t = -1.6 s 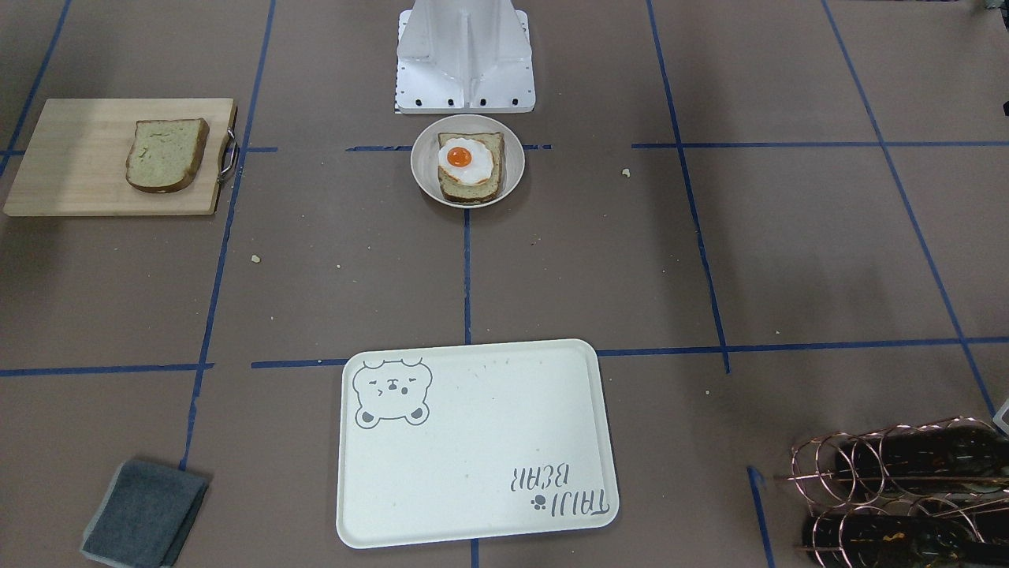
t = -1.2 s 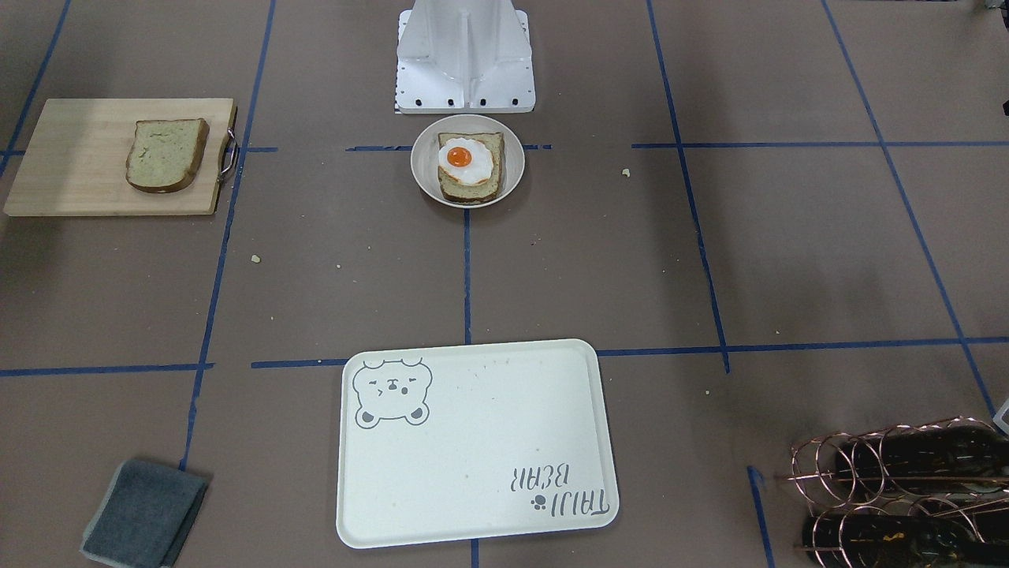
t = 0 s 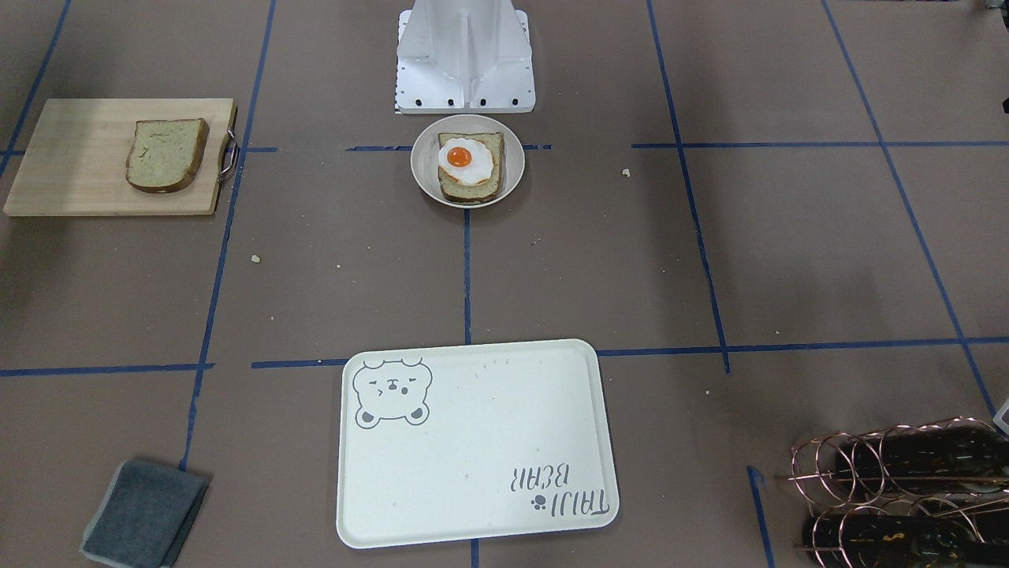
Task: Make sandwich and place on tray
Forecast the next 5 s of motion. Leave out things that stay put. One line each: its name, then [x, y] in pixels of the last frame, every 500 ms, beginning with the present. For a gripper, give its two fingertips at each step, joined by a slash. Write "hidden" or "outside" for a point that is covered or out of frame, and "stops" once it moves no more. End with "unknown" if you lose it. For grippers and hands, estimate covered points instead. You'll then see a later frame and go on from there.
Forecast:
plain bread slice: [167, 155] [167, 155] [167, 155] [167, 155] [167, 155] [167, 155] [167, 155] [167, 154] [178, 151] [214, 142] [250, 134]
robot's right gripper: outside outside [54, 132]/[5, 149] [124, 151]/[80, 162] [131, 156]/[94, 167] [143, 156]/[113, 167] [146, 156]/[119, 165] [145, 157]/[124, 165] [137, 161]/[134, 162] [144, 145]/[143, 146] [180, 123]/[178, 125]

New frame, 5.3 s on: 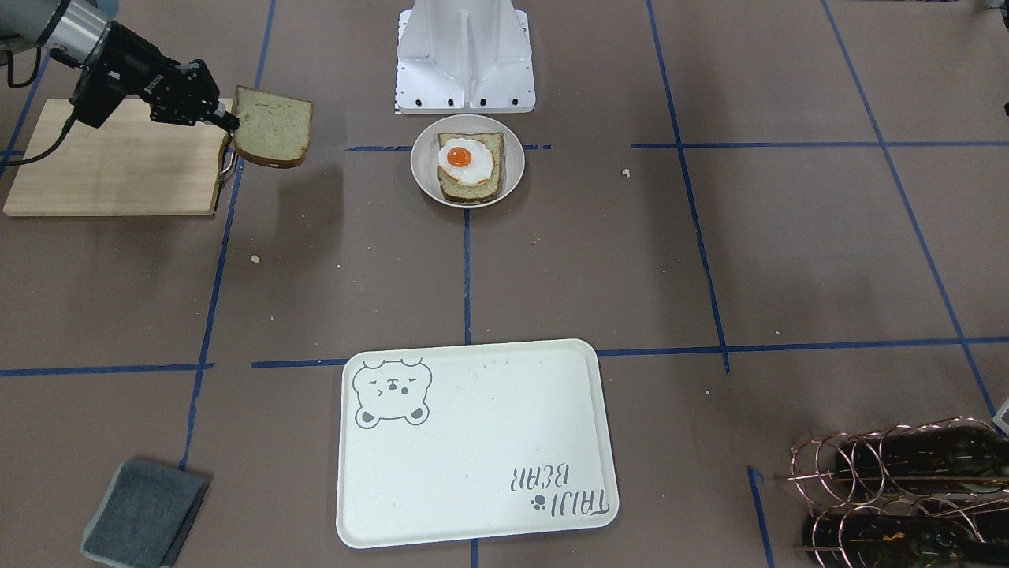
plain bread slice: [273, 128] [361, 133] [449, 137] [476, 143] [475, 149] stops
robot's left gripper: outside outside outside outside outside outside outside outside/[970, 137] [814, 144]/[769, 102] [638, 149]/[595, 127] [551, 171]/[510, 159]
robot's right gripper: [237, 128]/[236, 129] [353, 140]/[352, 141] [441, 134]/[439, 135] [447, 145]/[445, 146] [445, 153]/[424, 162] [411, 167]/[363, 180] [280, 212]/[223, 224] [57, 214]/outside outside outside outside

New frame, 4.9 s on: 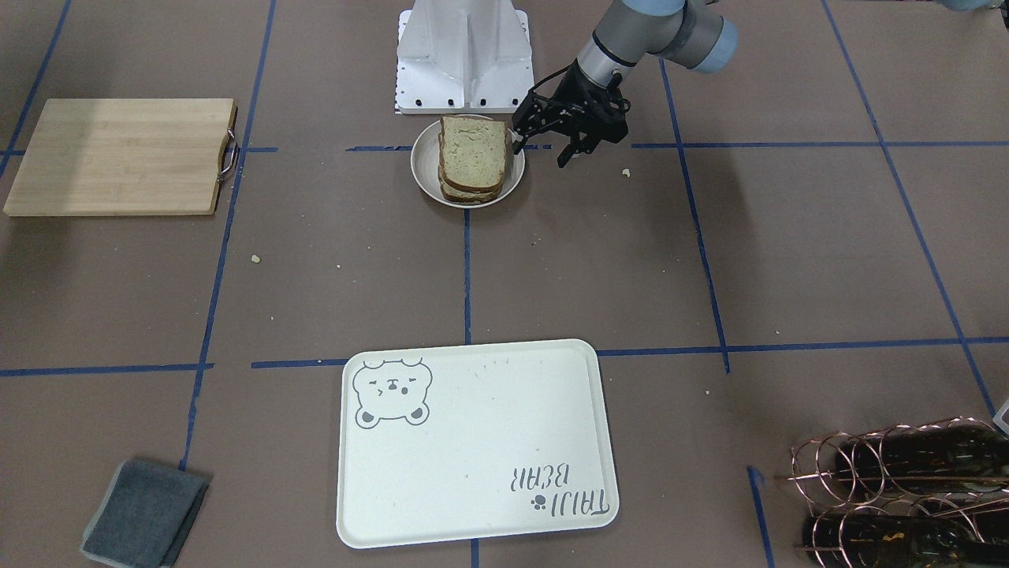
plain bread slice: [475, 153] [475, 153] [472, 153] [469, 153] [471, 211] [473, 281] [476, 350] [489, 395] [502, 438] stops
round white plate: [467, 161] [467, 161] [465, 160] [462, 160] [464, 219] [466, 290] [468, 361] [480, 400] [493, 438] stops
bread slice with fried egg: [470, 166] [470, 166] [468, 165] [465, 164] [467, 223] [469, 295] [471, 366] [484, 404] [497, 441] stops
robot's left gripper: [558, 167]/[516, 154] [538, 176]/[512, 169] [530, 173]/[514, 169] [517, 166]/[513, 165] [510, 160]/[509, 160] [523, 222]/[520, 221] [539, 353]/[537, 352] [563, 435]/[560, 435] [586, 444]/[549, 436] [676, 385]/[611, 366] [843, 268]/[771, 247]

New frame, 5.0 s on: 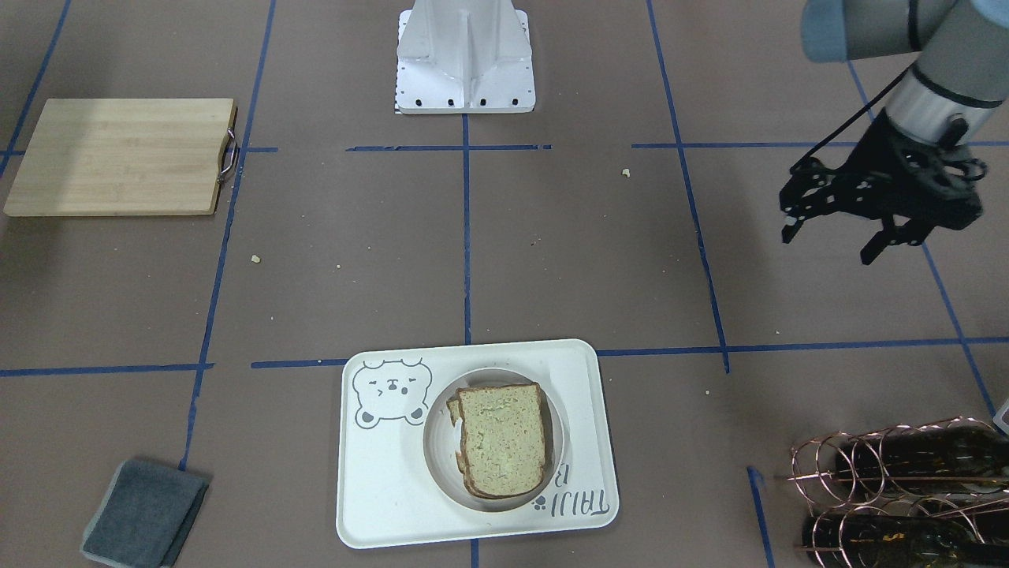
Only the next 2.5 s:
robot's left gripper: [859, 262]/[787, 241] outside/[956, 203] outside outside stops

